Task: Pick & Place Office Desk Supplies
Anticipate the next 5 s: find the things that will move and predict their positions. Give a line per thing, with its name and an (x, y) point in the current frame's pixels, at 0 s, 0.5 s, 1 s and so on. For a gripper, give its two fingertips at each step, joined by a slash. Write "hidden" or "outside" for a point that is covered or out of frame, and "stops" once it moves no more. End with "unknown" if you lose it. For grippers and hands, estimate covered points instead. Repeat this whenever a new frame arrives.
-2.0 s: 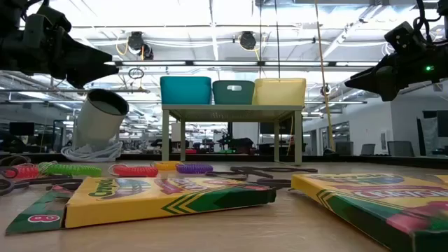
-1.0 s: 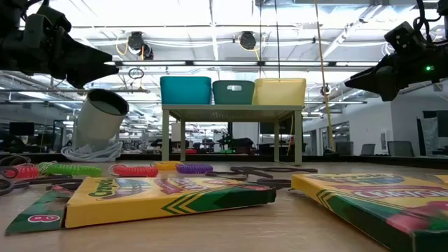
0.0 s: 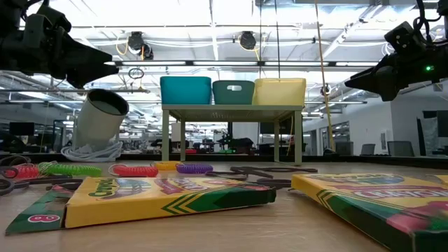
robot's left gripper: (119, 69)/(112, 58) (119, 69)/(112, 58) (119, 69)/(112, 58) (119, 69)/(112, 58) (119, 69)/(112, 58) (117, 39)/(108, 15) (116, 61)/(111, 33) (30, 138)/(23, 125) (24, 159)/(16, 163) (18, 169)/(8, 174) (28, 166)/(27, 167)

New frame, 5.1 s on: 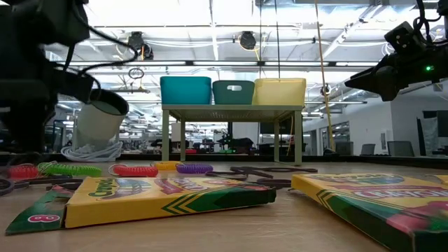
dark elastic headband: (14, 164) (90, 105) (170, 43) (170, 27) (174, 33) (191, 39) (189, 39) (181, 34) (182, 53) (182, 55) (191, 56)
robot's left gripper: (38, 160)/(38, 160) (119, 81)/(120, 81) (169, 23)/(169, 23) (181, 0)/outside (184, 6)/(185, 5) (187, 15)/(188, 14) (186, 20)/(187, 18) (181, 8)/(182, 6) (190, 31)/(192, 30) stops
robot's right gripper: (346, 98)/(350, 91) (346, 98)/(350, 91) (346, 98)/(350, 91) (346, 98)/(350, 91) (347, 98)/(348, 87) (342, 95)/(343, 84) (349, 75)/(344, 65) stops

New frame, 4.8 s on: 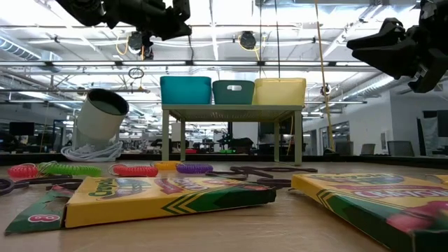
dark elastic headband: (191, 55) (191, 59) (190, 64) (190, 68) (190, 73) (193, 76) (192, 74) (188, 83) hidden hidden hidden
robot's left gripper: (190, 31)/(192, 30) (190, 32)/(192, 31) (190, 47)/(191, 47) (190, 59)/(192, 59) (181, 63)/(193, 59) (184, 69)/(199, 61) (177, 60)/(191, 56) (176, 74)/(189, 67) (192, 62)/(202, 53) (214, 27)/(221, 15) (200, 23)/(204, 6)
robot's right gripper: (350, 75)/(344, 66) (350, 76)/(344, 66) (350, 76)/(344, 66) (350, 75)/(344, 67) (350, 75)/(344, 67) (350, 75)/(344, 67) (350, 75)/(344, 67) (350, 75)/(344, 67) (350, 74)/(344, 68) (347, 64)/(341, 70) (343, 62)/(339, 71)

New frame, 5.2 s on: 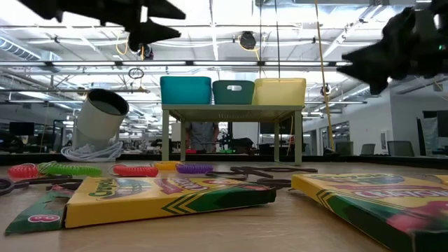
dark elastic headband: (281, 169) (281, 169) (281, 169) (281, 169) (275, 159) (272, 120) (275, 66) (273, 50) (269, 46) (261, 39) (252, 31)
robot's left gripper: (179, 32)/(184, 15) (171, 42)/(179, 27) (172, 45)/(180, 29) (172, 45)/(180, 30) (172, 45)/(180, 30) (174, 43)/(181, 25) (211, 23)/(215, 3) (264, 39)/(273, 23) (275, 41)/(284, 29) (278, 33)/(279, 32) (261, 18)/(262, 18)
robot's right gripper: (339, 67)/(335, 76) (323, 124)/(316, 127) (303, 167)/(295, 163) (312, 186)/(309, 185) (302, 163)/(302, 163) (286, 84)/(286, 84) (280, 34)/(280, 34) (280, 21)/(280, 21) (280, 18)/(280, 18) (280, 21)/(280, 21) (288, 25)/(283, 32)

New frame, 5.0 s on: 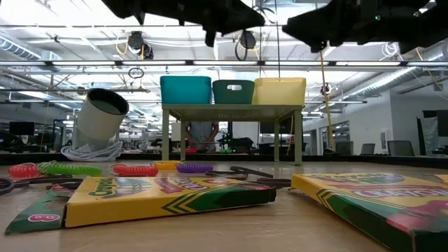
dark elastic headband: (252, 31) (217, 34) (200, 53) (189, 72) (186, 75) (185, 78) (185, 82) hidden hidden hidden hidden
robot's left gripper: (261, 18)/(262, 18) (225, 26)/(225, 26) (203, 48)/(204, 48) (195, 62)/(196, 62) (194, 63)/(196, 62) (190, 66)/(200, 60) (190, 71)/(204, 63) (193, 66)/(206, 56) (188, 73)/(202, 67) (188, 79)/(202, 73) (187, 74)/(201, 67)
robot's right gripper: (288, 25)/(283, 32) (301, 44)/(299, 49) (305, 54)/(304, 58) stops

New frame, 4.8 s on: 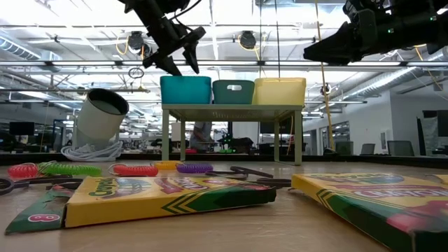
yellow spiral coil keychain: (167, 166) (167, 166) (167, 166) (167, 166) (167, 166) (167, 166) (167, 166) (167, 165) (176, 134) (223, 60) (235, 30)
robot's left gripper: (184, 79)/(199, 72) (204, 61)/(215, 50) (210, 1)/outside (180, 19)/outside (167, 79)/(169, 69) (168, 129)/(174, 130) (165, 163)/(174, 167) (166, 173)/(168, 174) (189, 133)/(190, 133) (233, 54)/(234, 54) (243, 24)/(244, 24)
robot's right gripper: (305, 53)/(304, 57) (305, 53)/(304, 57) (305, 53)/(304, 58) (305, 54)/(304, 59) (304, 55)/(303, 60) (304, 57)/(303, 62) (304, 57)/(303, 62) (304, 57)/(303, 62) (303, 56)/(303, 61) (300, 46)/(297, 53) (278, 38)/(274, 48)

